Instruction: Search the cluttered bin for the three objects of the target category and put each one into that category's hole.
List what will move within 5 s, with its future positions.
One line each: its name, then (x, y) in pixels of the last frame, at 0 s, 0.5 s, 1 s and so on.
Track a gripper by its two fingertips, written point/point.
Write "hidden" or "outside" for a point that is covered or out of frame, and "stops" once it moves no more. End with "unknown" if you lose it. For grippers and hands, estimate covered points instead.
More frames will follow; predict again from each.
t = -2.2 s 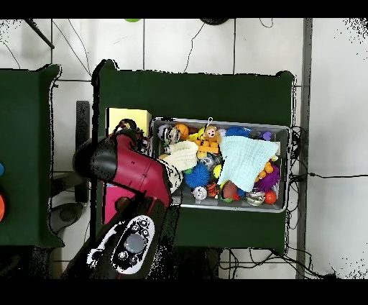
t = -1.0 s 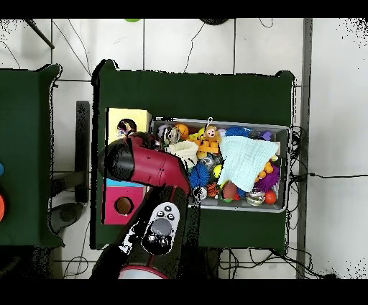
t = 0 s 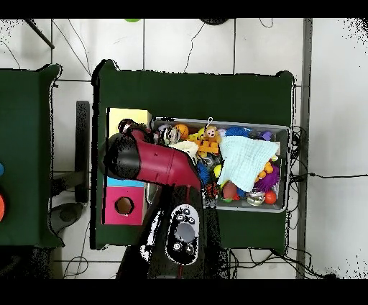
gripper: (148, 126)/(148, 126) (140, 116)/(140, 116) (136, 117)/(136, 117) (131, 126)/(131, 126) (130, 134)/(130, 134) (128, 137)/(128, 137) (127, 139)/(127, 139) (129, 132)/(129, 132) (130, 122)/(130, 122) stops

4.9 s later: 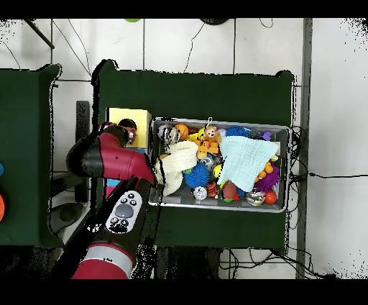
gripper: (129, 121)/(129, 121) (131, 127)/(131, 127) (119, 130)/(119, 130) (114, 116)/(114, 116) (135, 112)/(135, 112) (185, 105)/(185, 105) (211, 99)/(211, 99) (227, 100)/(227, 100) (242, 110)/(242, 110) (255, 119)/(255, 119) (260, 128)/(260, 128)

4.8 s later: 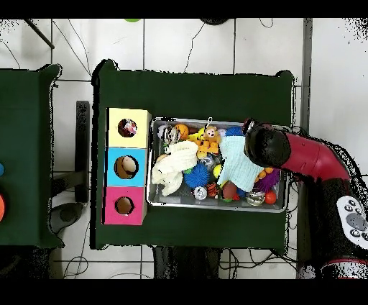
light blue towel: (245, 161) (245, 161) (245, 161) (244, 162) (239, 164) (229, 172) (219, 176) stops
blue spiky ball: (237, 137) (237, 137) (237, 137) (237, 138) (236, 140) (232, 147) (232, 147) (232, 147) hidden hidden (232, 147)
gripper: (258, 124)/(258, 124) (258, 132)/(258, 132) (251, 140)/(251, 140) (247, 144)/(247, 144) (244, 151)/(244, 151) (234, 169)/(234, 169) (221, 174)/(221, 174) (216, 171)/(216, 171) (219, 142)/(219, 142) (220, 106)/(220, 106) (232, 97)/(232, 97)

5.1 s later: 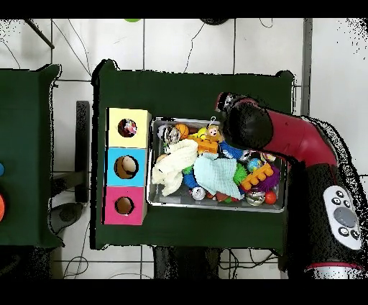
gripper: (236, 98)/(236, 98) (266, 113)/(266, 113) (269, 123)/(280, 127) (265, 121)/(276, 125) (259, 119)/(270, 123) (251, 121)/(261, 124) (243, 128)/(253, 131) (233, 136)/(243, 137) (237, 137)/(248, 138) (250, 135)/(262, 136) (258, 141)/(270, 142)

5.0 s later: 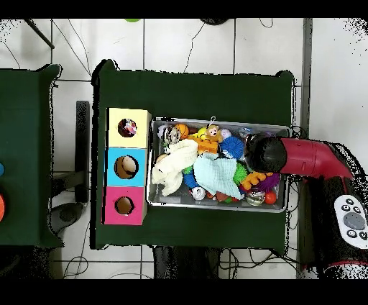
multicoloured patterned cloth toy: (260, 150) (260, 150) (260, 150) (260, 151) (260, 150) (259, 146) (261, 140) (253, 131) (225, 115) (174, 103) (129, 101)
gripper: (257, 139)/(269, 141) (259, 148)/(270, 150) (255, 152)/(266, 154) (253, 151)/(263, 153) (259, 150)/(259, 150) (258, 151)/(258, 151) (261, 149)/(261, 149) (256, 143)/(256, 143) (235, 126)/(235, 126) (185, 115)/(185, 115) (136, 111)/(136, 111)

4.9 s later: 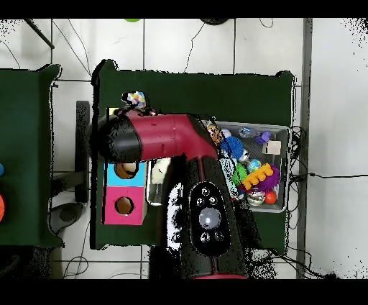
multicoloured patterned cloth toy: (135, 100) (103, 103) (114, 104) (124, 107) (128, 113) (123, 121) (121, 123) (122, 122) (124, 122) (123, 120) (122, 118)
gripper: (141, 111)/(141, 111) (110, 112)/(110, 112) (118, 113)/(118, 113) (131, 114)/(131, 114) (134, 122)/(134, 122) (129, 130)/(129, 130) (126, 130)/(126, 130) (123, 129)/(133, 129) (123, 128)/(135, 129) (122, 126)/(134, 128) (119, 124)/(132, 125)

